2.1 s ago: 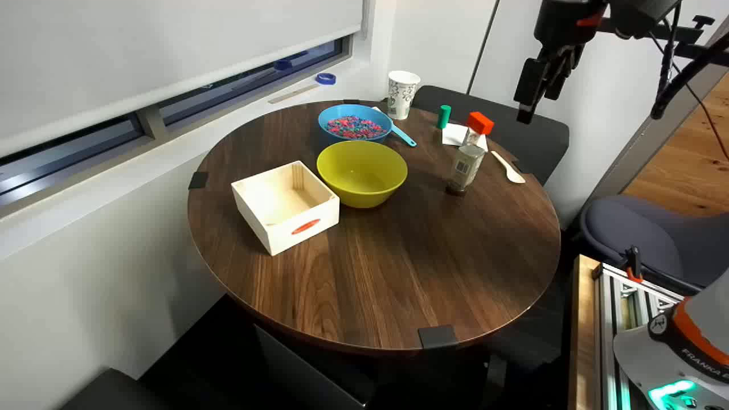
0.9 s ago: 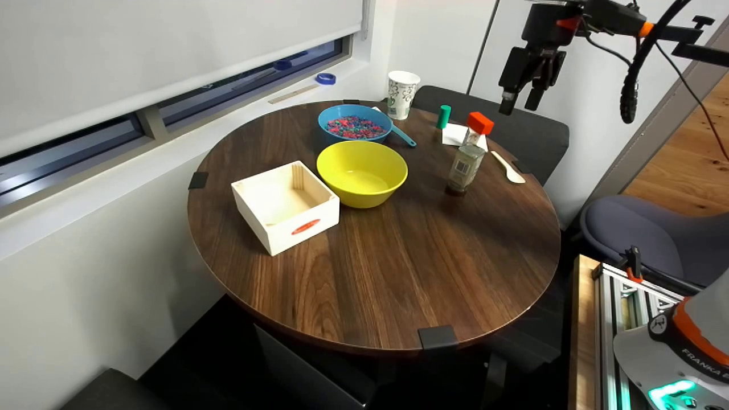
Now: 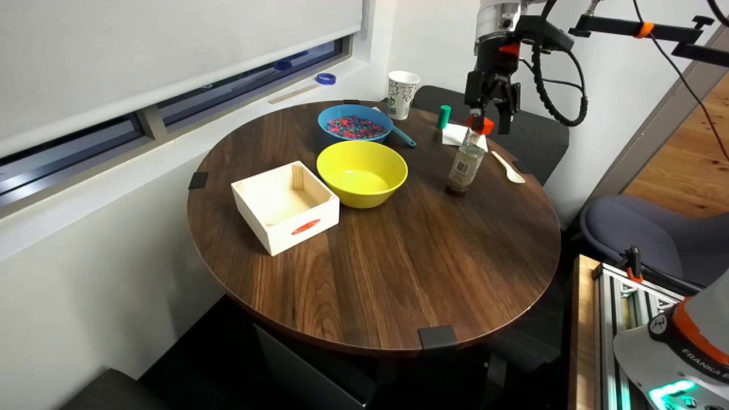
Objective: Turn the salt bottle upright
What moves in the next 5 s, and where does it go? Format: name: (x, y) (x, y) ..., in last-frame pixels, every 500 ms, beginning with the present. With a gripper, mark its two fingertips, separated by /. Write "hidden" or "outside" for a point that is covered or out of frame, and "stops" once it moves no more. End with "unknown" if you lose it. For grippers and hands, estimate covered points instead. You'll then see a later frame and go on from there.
salt bottle with brown cap: (464, 170) (464, 170) (464, 170) (464, 170) (464, 170) (464, 170) (461, 170) (458, 170) (448, 170) (451, 166) (455, 162)
gripper: (504, 135)/(479, 132) (483, 138)/(459, 138) (484, 146)/(462, 150) (486, 145)/(466, 155) (476, 148)/(456, 158) (480, 156)/(461, 166) (478, 165)/(468, 171) (473, 164)/(462, 171) (462, 167)/(449, 176) stops

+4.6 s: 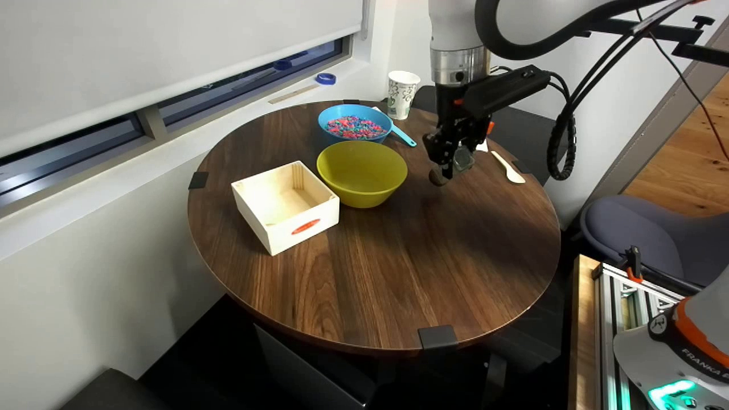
gripper: (466, 166)/(449, 176) (466, 163)/(448, 171) (473, 164)/(455, 172) (470, 166)/(452, 173) (466, 165)/(448, 171) (463, 170)/(445, 175) (463, 174)/(445, 179) (466, 174)/(441, 179) (475, 171)/(441, 177) (480, 161)/(449, 165) (484, 154)/(454, 156)

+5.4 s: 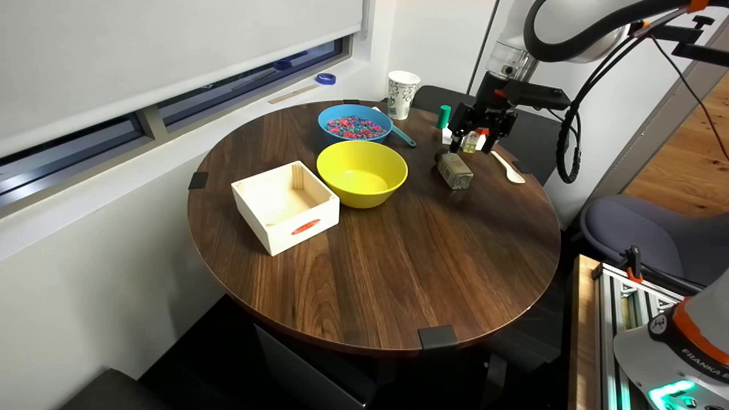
salt bottle with brown cap: (453, 170) (453, 170) (454, 170) (454, 170) (454, 170) (454, 168) (454, 164) (455, 161) (456, 157) (455, 150) (451, 145)
gripper: (483, 152)/(454, 152) (478, 154)/(449, 153) (470, 155)/(440, 154) (466, 160)/(436, 160) (457, 166)/(441, 166) (455, 166)/(440, 165) (454, 159)/(438, 159) (456, 152)/(439, 153) (459, 145)/(441, 148) (460, 135)/(442, 139) (460, 128)/(441, 131)

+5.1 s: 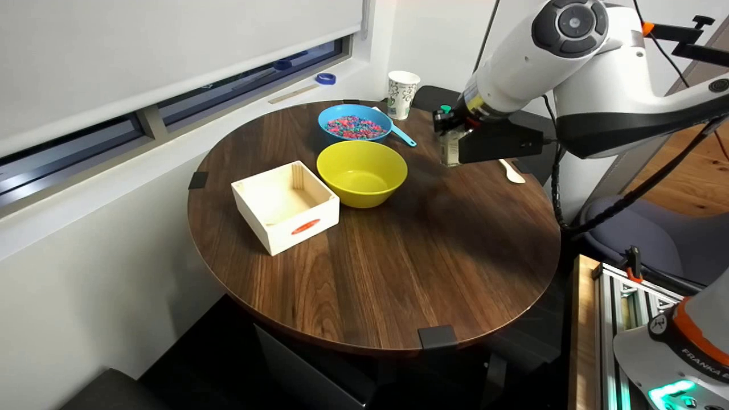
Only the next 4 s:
gripper: (459, 128)/(440, 131) (457, 129)/(438, 131) (450, 136)/(432, 137) (449, 134)/(430, 136) (448, 134)/(429, 136) (454, 133)/(423, 135) (464, 130)/(426, 132) (470, 111)/(432, 114) (474, 108)/(436, 107)

